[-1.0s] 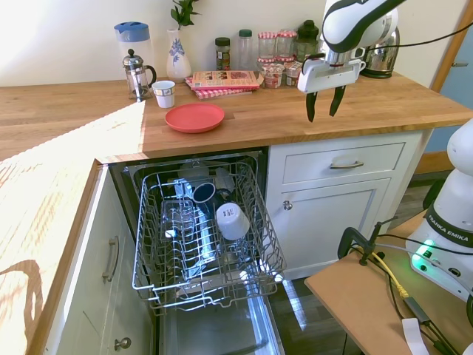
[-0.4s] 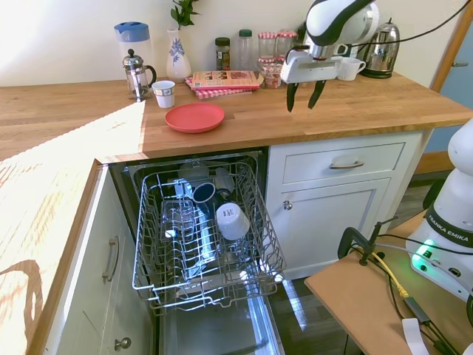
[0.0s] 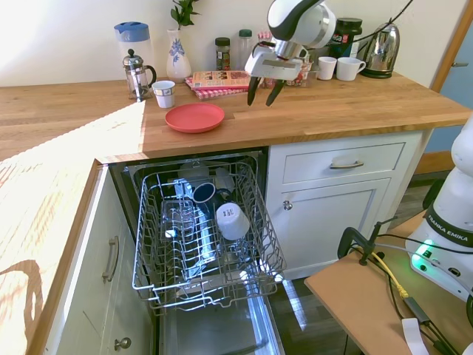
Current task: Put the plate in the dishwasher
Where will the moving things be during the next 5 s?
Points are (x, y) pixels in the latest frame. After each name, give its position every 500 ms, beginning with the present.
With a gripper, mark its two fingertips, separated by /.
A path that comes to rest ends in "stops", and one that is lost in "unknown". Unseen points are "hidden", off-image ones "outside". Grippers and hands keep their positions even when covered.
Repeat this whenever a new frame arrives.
red plate: (194, 118) (194, 118) (194, 118) (194, 118) (192, 119) (179, 125) (164, 131) (148, 151) (167, 194) (184, 240) (185, 249)
gripper: (271, 103)/(253, 103) (234, 106)/(217, 105) (226, 112)/(208, 111) (223, 112)/(210, 112) (221, 112)/(214, 112) (217, 111)/(216, 111) (197, 101)/(197, 101) (166, 117)/(166, 117) (178, 166)/(178, 166) (185, 210)/(185, 210) (183, 232)/(183, 232)

